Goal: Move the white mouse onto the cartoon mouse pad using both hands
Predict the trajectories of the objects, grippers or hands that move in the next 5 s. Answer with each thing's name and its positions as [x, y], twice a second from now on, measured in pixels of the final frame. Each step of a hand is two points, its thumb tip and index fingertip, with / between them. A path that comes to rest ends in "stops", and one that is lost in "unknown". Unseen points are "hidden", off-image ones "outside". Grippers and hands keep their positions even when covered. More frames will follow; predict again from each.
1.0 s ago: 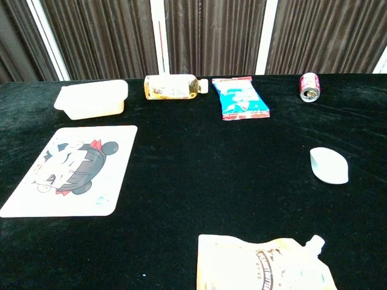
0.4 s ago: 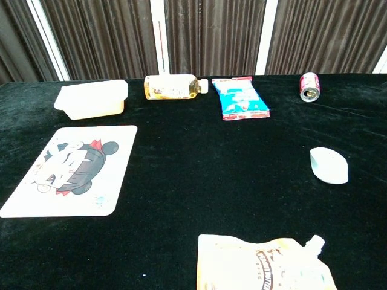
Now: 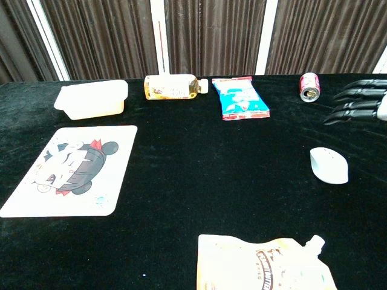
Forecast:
white computer mouse: [329, 166] [329, 166] [336, 173] [325, 162] [257, 153] [199, 173] [190, 179] stops
left robot hand: outside outside outside outside outside outside outside outside [33, 163]/[100, 98] [141, 176]/[216, 142] [166, 184]/[236, 173]
right robot hand: [386, 148]/[324, 123] [375, 163]/[312, 146] [362, 180]/[302, 166] [346, 170]/[301, 156] [277, 157]/[232, 150] [219, 174]/[170, 174] [223, 162]/[148, 160] [345, 106]/[284, 44] outside outside outside

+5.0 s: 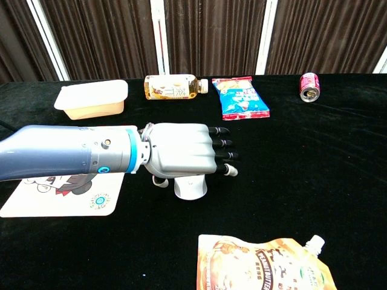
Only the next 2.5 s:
white computer mouse: [190, 179] [165, 173] [111, 155] [57, 163] [55, 169] [57, 170]
left robot hand: [166, 184]/[236, 173] [147, 182]/[192, 178] [92, 163]/[139, 162] [36, 169]/[78, 166] [19, 166]/[95, 165] [15, 132]/[83, 94]

